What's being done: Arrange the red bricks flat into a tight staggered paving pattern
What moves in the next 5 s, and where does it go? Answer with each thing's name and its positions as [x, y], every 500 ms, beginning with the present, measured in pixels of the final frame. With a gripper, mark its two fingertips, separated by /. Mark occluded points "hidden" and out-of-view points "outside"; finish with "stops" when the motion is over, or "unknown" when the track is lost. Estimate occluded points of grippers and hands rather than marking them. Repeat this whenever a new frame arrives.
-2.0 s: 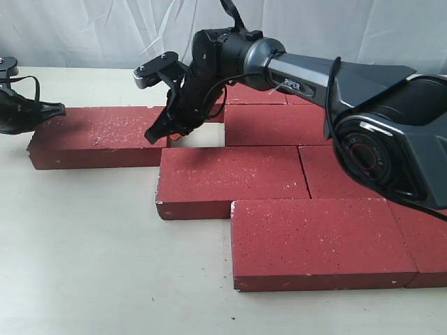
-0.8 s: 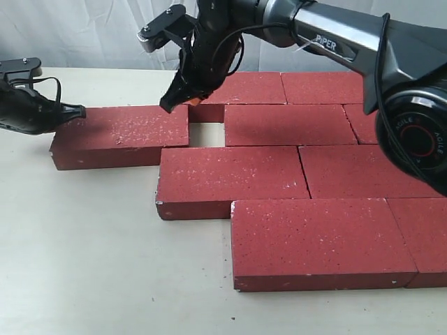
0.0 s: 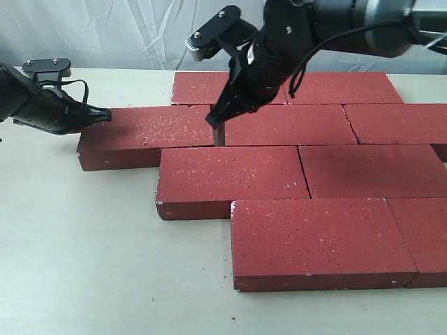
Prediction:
red brick: [144, 136] [151, 135] [158, 135] stops
robot's left gripper: [91, 127]/[91, 127] [104, 123]/[104, 123] [98, 118]/[99, 118] [103, 124]/[103, 124] [84, 117]/[84, 117] [94, 58]/[95, 58] [14, 29]/[14, 29] outside outside outside outside
robot's right gripper: [237, 107]/[237, 107] [306, 124]/[306, 124] [305, 121]/[305, 121] [305, 120]/[305, 120] [302, 115]/[302, 115] [320, 72]/[320, 72] [445, 65]/[445, 65] outside outside outside outside

